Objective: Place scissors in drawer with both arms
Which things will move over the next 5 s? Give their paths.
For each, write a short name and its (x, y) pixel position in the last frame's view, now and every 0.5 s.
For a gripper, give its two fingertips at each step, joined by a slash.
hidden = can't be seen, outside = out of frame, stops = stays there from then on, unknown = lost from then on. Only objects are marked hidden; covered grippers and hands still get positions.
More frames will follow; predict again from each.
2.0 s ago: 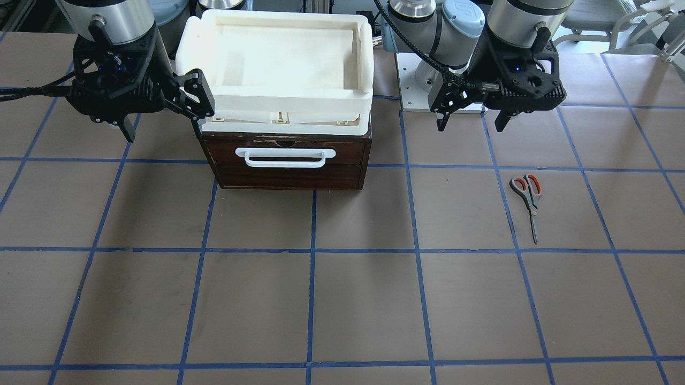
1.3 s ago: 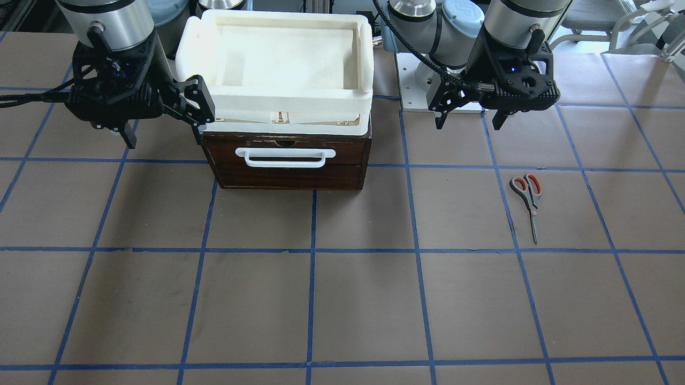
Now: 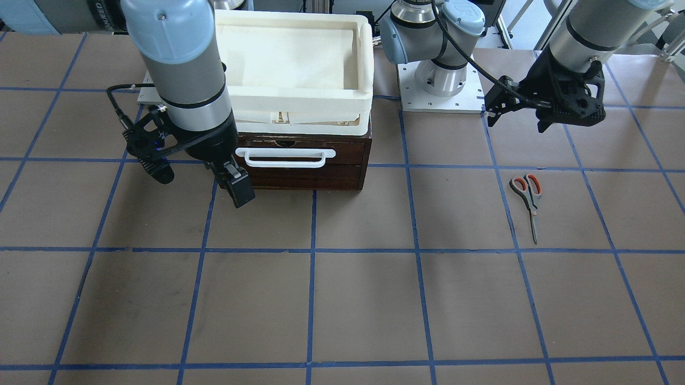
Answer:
robot's left gripper: (537, 130)/(491, 125) (550, 144)/(511, 144) (536, 175)/(501, 176) (547, 191)/(513, 192) (561, 208)/(527, 207) (554, 212)/(520, 210) (548, 212)/(515, 208) (543, 210)/(517, 208) (535, 209)/(522, 208) stops
robot's right gripper: (242, 205)/(216, 169) (267, 211)/(255, 170) (282, 215)/(276, 174) (289, 210)/(283, 169) (287, 204)/(282, 163) (289, 202)/(285, 162) (287, 199)/(285, 159) (288, 200)/(285, 160) stops

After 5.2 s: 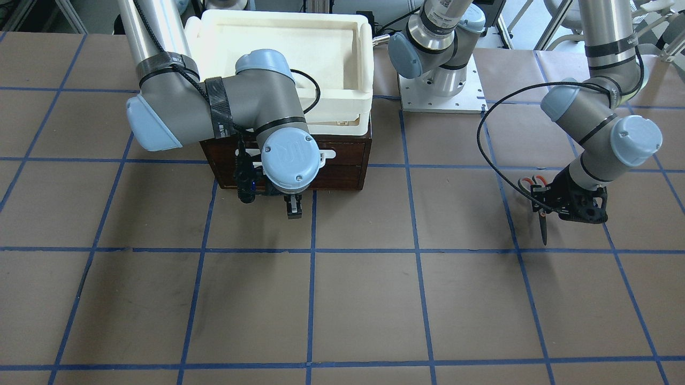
scissors with orange and grey handles: (538, 202) (557, 193) (533, 181) (483, 164) (450, 140) (448, 139) stops
wooden drawer with white handle: (287, 133) (287, 136) (286, 143) (286, 150) (286, 157) (285, 163) (284, 168) (283, 174) (283, 178) (282, 182) (282, 186)
robot's left gripper: (544, 210)/(533, 209) (566, 205)/(554, 204) (559, 189)/(545, 190) (493, 170)/(478, 172) (463, 147)/(448, 150) (458, 145)/(443, 147) stops
robot's right gripper: (293, 203)/(290, 164) (296, 211)/(292, 172) (300, 221)/(291, 182) (302, 232)/(291, 194) (305, 243)/(292, 204) (301, 251)/(287, 212) (298, 258)/(284, 218) (301, 263)/(285, 224) (303, 269)/(287, 229) (301, 274)/(284, 234) (301, 277)/(284, 238)

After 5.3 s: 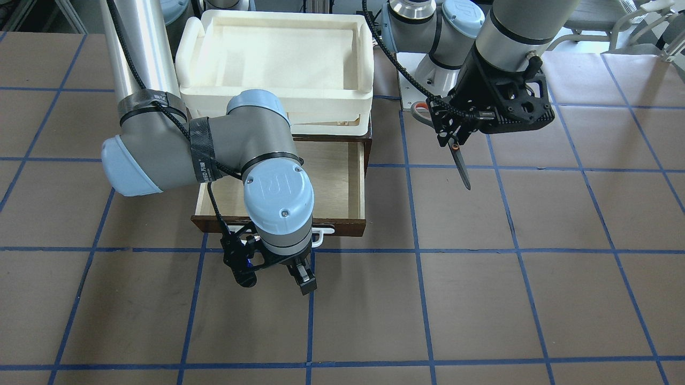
scissors with orange and grey handles: (444, 136) (444, 136) (444, 135) (445, 134) (445, 132) (439, 133) (426, 135) (413, 137) (376, 149) (324, 169) (314, 178)
robot's left gripper: (456, 142)/(441, 144) (457, 142)/(442, 144) (457, 142)/(442, 143) (457, 141)/(441, 143) (457, 141)/(441, 142) (453, 142)/(437, 139) (434, 144)/(423, 134) (416, 145)/(411, 132) (362, 157)/(361, 145) (304, 179)/(306, 167) (284, 187)/(287, 175)
robot's right gripper: (302, 281)/(284, 241) (303, 284)/(284, 244) (294, 263)/(272, 222) (242, 240)/(199, 212) (201, 216)/(146, 203) (195, 205)/(138, 197) (191, 203)/(131, 200) (187, 202)/(126, 199) (182, 200)/(120, 200) (175, 199)/(114, 200) (172, 196)/(111, 196)

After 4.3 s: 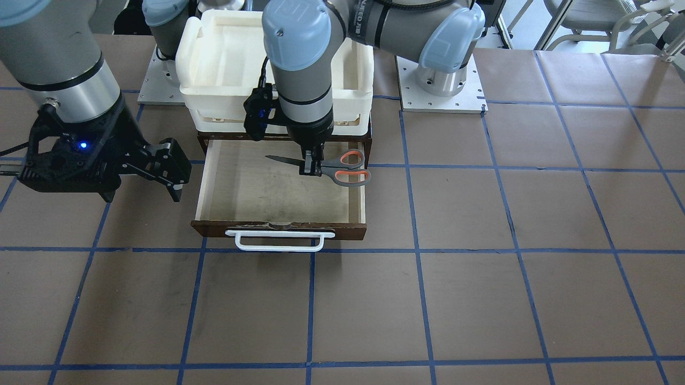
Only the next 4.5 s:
scissors with orange and grey handles: (327, 167) (317, 175) (307, 184) (299, 190) stops
robot's left gripper: (318, 174)/(319, 162) (287, 186)/(290, 175) (284, 186)/(287, 173) (280, 193)/(286, 156) (281, 192)/(286, 154) (325, 192)/(315, 153) (414, 173)/(366, 149) (480, 151)/(423, 148) (474, 145)/(420, 146) (473, 139)/(419, 139)
robot's right gripper: (178, 200)/(116, 200) (173, 197)/(111, 197) (173, 194)/(112, 194) (174, 193)/(113, 193) (174, 190)/(113, 190) (176, 186)/(116, 185) (193, 174)/(134, 174) (199, 169)/(141, 170) (197, 167)/(139, 167) (188, 167)/(129, 166)

